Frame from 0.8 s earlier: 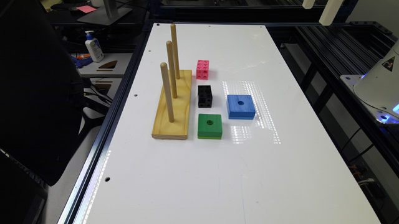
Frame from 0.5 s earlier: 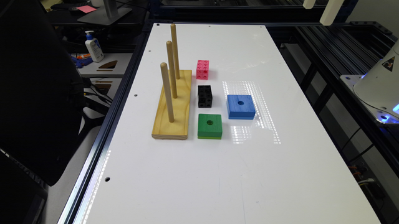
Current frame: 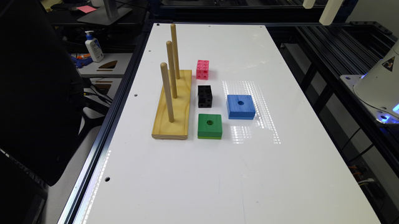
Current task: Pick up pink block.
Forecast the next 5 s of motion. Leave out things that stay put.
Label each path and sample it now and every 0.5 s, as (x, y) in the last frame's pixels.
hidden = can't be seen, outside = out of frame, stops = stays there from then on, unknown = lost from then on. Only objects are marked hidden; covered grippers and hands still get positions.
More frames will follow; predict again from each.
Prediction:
gripper: (313, 18) (309, 16) (300, 16) (279, 14) (265, 9) (251, 8) (237, 3) (224, 1) (223, 7) (219, 17) (217, 32)

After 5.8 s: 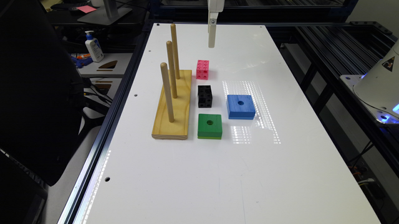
pink block: (203, 70) (203, 70) (203, 70) (203, 70) (203, 70) (203, 70) (203, 70) (203, 71) (203, 71) (203, 71) (204, 54)
gripper: (214, 41) (213, 53) (209, 58) (208, 59) (209, 61) (209, 67) (208, 76) (206, 76) (205, 77) (205, 76) (205, 64)

